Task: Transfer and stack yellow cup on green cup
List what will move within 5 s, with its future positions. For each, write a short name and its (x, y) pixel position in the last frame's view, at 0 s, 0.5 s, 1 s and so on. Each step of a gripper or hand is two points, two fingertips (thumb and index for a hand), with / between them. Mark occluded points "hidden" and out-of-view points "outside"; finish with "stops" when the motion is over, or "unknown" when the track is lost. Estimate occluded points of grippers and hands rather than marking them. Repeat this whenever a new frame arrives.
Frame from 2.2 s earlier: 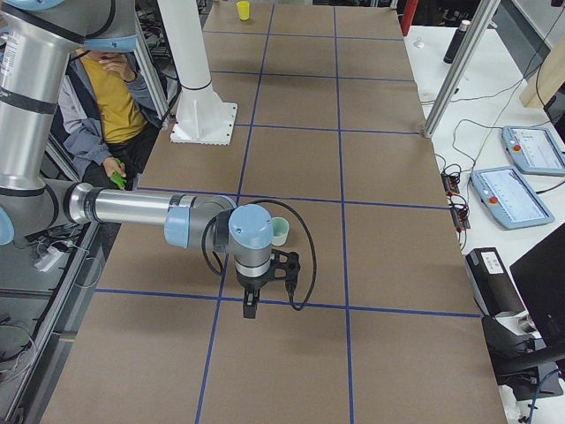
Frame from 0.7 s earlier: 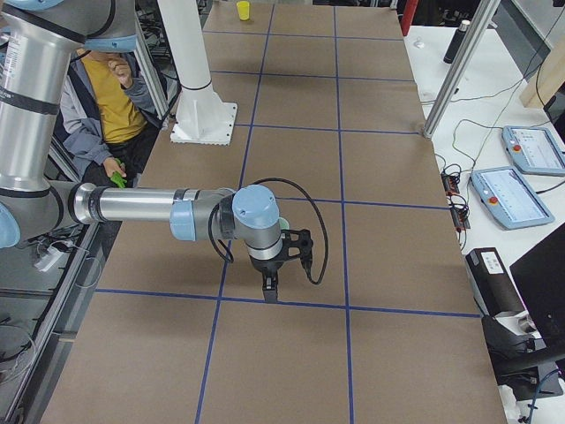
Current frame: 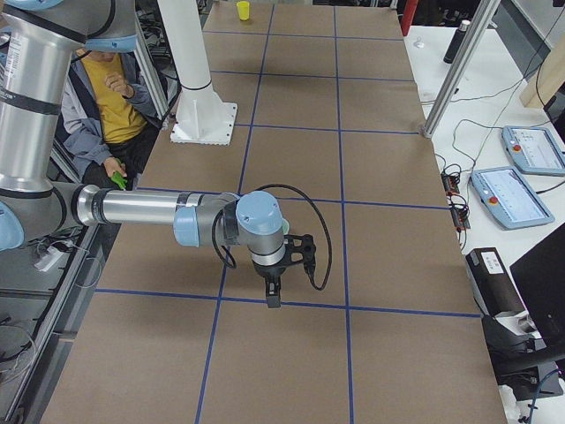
hand on the right: (112, 74)/(105, 80) (122, 126)/(119, 134) (126, 146)/(123, 155) stops
robot's left gripper: outside outside outside outside outside outside outside outside outside/(257, 1) (242, 4)/(255, 5) (239, 7)/(250, 5)
robot's right gripper: (276, 270)/(277, 302) (270, 277)/(270, 309) (264, 281)/(261, 313) (258, 277)/(254, 310) (254, 281)/(249, 313) (254, 285)/(249, 317) (254, 285)/(249, 317) (251, 288)/(246, 320) stops

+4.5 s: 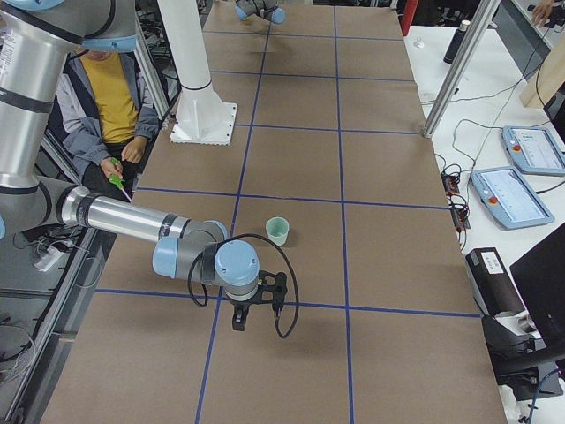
hand on the left: (120, 173)/(112, 178) (120, 173)/(112, 178) (120, 173)/(112, 178) (120, 173)/(112, 178) (120, 173)/(112, 178) (121, 173)/(113, 178) (124, 171)/(116, 177) (122, 171)/(114, 177) (115, 173)/(107, 179) (110, 175)/(101, 182) (110, 175)/(102, 182)
second person's hand: (532, 17)/(536, 26) (531, 17)/(535, 26) (530, 17)/(533, 26) (529, 17)/(532, 25) (528, 16)/(531, 25) (530, 14)/(532, 23) (535, 9)/(537, 16) (538, 6)/(539, 12) outside outside outside
robot's left gripper: (242, 5)/(254, 5) (239, 7)/(250, 5) (237, 10)/(248, 6) (236, 9)/(247, 6) (236, 8)/(246, 4) (236, 7)/(244, 5) (236, 3)/(244, 2) outside outside outside outside
robot's right gripper: (248, 288)/(243, 320) (249, 286)/(244, 318) (250, 285)/(245, 317) (251, 284)/(247, 316) (251, 284)/(247, 316) (252, 284)/(247, 316) (253, 283)/(249, 315) (255, 282)/(251, 314) (255, 282)/(251, 314) (259, 280)/(256, 312) (268, 275)/(268, 307)

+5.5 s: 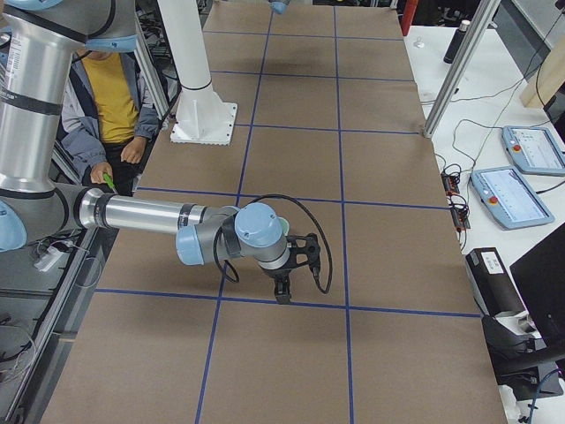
yellow cup: hidden (356, 6) (352, 26) (339, 44) (325, 55) (318, 61) (311, 66) (309, 66) stops
hand on the right: (124, 149)/(122, 159) (124, 149)/(122, 159) (123, 149)/(121, 158) outside outside outside (100, 56)/(83, 54) (101, 56)/(83, 54) (101, 56)/(85, 54) (102, 56)/(86, 55) (103, 56)/(90, 56)
robot's left gripper: outside (359, 8)/(361, 14) (363, 28)/(358, 36) (347, 47)/(336, 52) (331, 60)/(318, 64) (323, 67)/(309, 71) (320, 69)/(306, 73) (318, 70)/(304, 73) stops
robot's right gripper: (286, 263)/(288, 295) (305, 247)/(312, 278) (326, 220)/(338, 248) (345, 162)/(356, 186) (342, 103)/(349, 125) (329, 66)/(333, 87) (319, 56)/(322, 75) (316, 57)/(320, 75) (314, 63)/(320, 80) (310, 63)/(316, 80) (307, 70)/(312, 84)

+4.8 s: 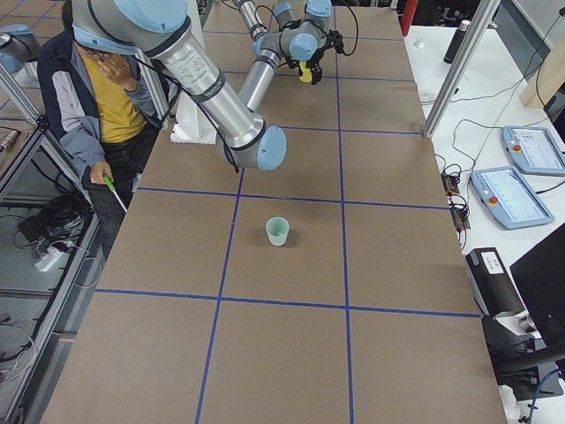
yellow cup: (306, 69) (306, 68) (305, 68) (305, 68) (304, 68) (304, 68) (306, 70) (318, 78) (336, 89) (347, 105) (351, 121)
hand on the right: (102, 56)/(87, 55) (105, 56)/(93, 58) (109, 57)/(100, 61) (113, 58)/(107, 64) (114, 60)/(108, 66) (113, 62)/(108, 68) (114, 74)/(109, 80) (119, 117)/(114, 125) (123, 149)/(119, 158) (125, 151)/(122, 161) (126, 152)/(124, 163)
robot's left gripper: (316, 72)/(302, 75) (316, 71)/(302, 74) (316, 70)/(301, 72) (315, 69)/(301, 72) (314, 69)/(300, 72) (314, 70)/(299, 72) (315, 68)/(296, 71) (315, 68)/(296, 71) (317, 70)/(298, 73) (333, 67)/(317, 74) (351, 43)/(341, 55)
robot's right gripper: (308, 68)/(314, 84) (305, 70)/(310, 83) (303, 71)/(308, 82) (303, 71)/(306, 81) (304, 73)/(306, 79) (305, 74)/(306, 75) (307, 75)/(307, 76) (313, 81)/(314, 82) (337, 95)/(337, 96) (352, 116)/(353, 116) (352, 129)/(352, 130)

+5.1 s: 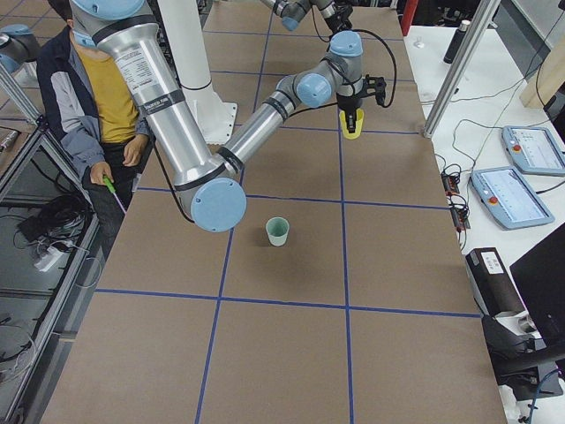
yellow cup: (351, 124) (341, 137) (331, 150) (314, 170) (295, 192) (276, 213) (278, 222) stops
hand on the left: (111, 177)/(102, 184) (109, 177)/(101, 184) (107, 178)/(99, 185) (103, 177)/(96, 183) (99, 175)/(91, 181) (95, 173)/(87, 179) stops
robot's left gripper: (351, 39)/(342, 50) (341, 12)/(338, 23) outside/(330, 0) outside outside outside outside stops
robot's right gripper: (351, 132)/(352, 132) (342, 148)/(342, 149) (332, 158)/(333, 159) (321, 176)/(321, 177) (295, 198)/(295, 199) (278, 221)/(278, 222) (282, 229)/(282, 230) (279, 227)/(279, 228) stops

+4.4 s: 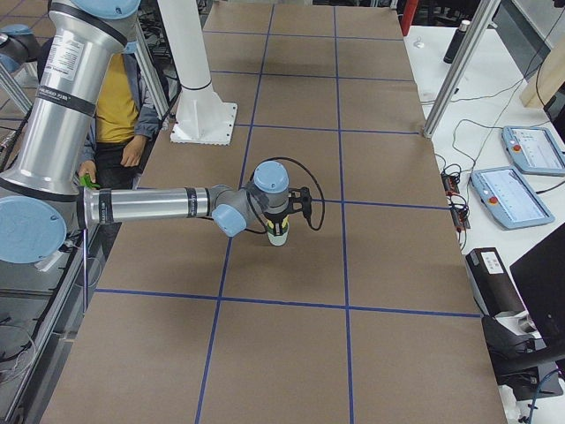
robot's right gripper: (278, 225)/(278, 226) (277, 226)/(277, 228) (278, 229)/(278, 230) (280, 226)/(280, 232) (283, 214)/(285, 235) (297, 217)/(299, 243) (306, 238)/(311, 266) (286, 264)/(291, 295) (281, 272)/(286, 303) (280, 273)/(284, 304) (279, 277)/(283, 308)

